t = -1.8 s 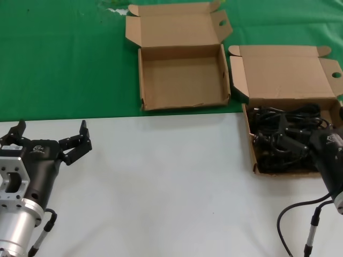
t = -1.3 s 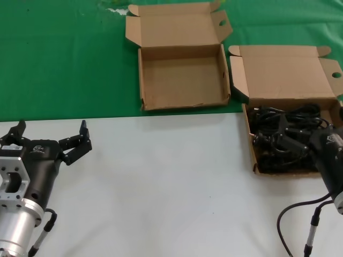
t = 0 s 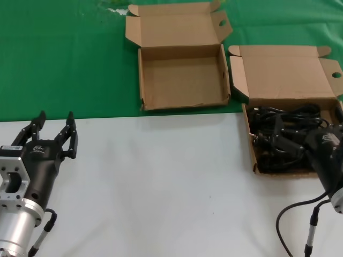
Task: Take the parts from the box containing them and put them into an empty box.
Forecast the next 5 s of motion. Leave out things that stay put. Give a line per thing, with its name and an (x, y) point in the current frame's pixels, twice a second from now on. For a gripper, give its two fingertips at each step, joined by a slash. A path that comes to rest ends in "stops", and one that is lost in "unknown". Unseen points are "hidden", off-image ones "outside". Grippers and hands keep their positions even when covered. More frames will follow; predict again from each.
bundled black power cord: (292, 141) (292, 141) (292, 141) (292, 141) (292, 141) (292, 141) (292, 141) (292, 140) (293, 137) (295, 127) (291, 95)
robot's left gripper: (43, 114)/(69, 114) (51, 112)/(63, 112) (55, 112)/(59, 112) stops
robot's right gripper: (280, 117)/(336, 109) (274, 124)/(327, 102) (282, 137)/(315, 89) (303, 155)/(305, 100) (320, 166)/(311, 114) (317, 163)/(308, 117) (314, 157)/(307, 119) (310, 151)/(308, 133) (308, 141)/(307, 136) (316, 131)/(315, 127) (312, 99)/(312, 95)

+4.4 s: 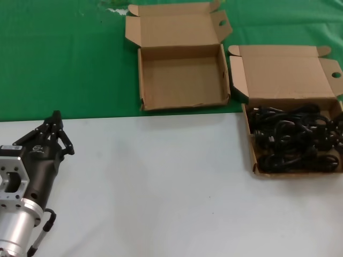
bundled black power cord: (295, 133) (295, 100) (278, 73) (236, 64) (193, 55) (185, 63) (180, 69) (182, 74) (185, 79) stops
robot's right gripper: (314, 135)/(314, 131) (314, 105)/(314, 101) (291, 78)/(291, 74) (245, 59)/(245, 55) (204, 60)/(204, 56) (183, 66)/(183, 62) (185, 74)/(185, 70) (187, 78)/(186, 73) (188, 79)/(186, 66) (194, 75)/(194, 43) (197, 72)/(202, 25)

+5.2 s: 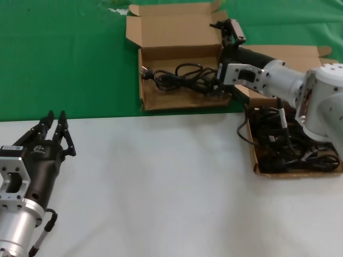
robot's left gripper: (53, 112)/(60, 112) (45, 113)/(68, 113) (32, 116)/(77, 117) (25, 119)/(82, 120) stops
robot's right gripper: (202, 77)/(211, 29) (217, 89)/(240, 45) (235, 99)/(270, 64) (254, 109)/(300, 83) (275, 115)/(329, 102) (285, 117)/(342, 110) stops

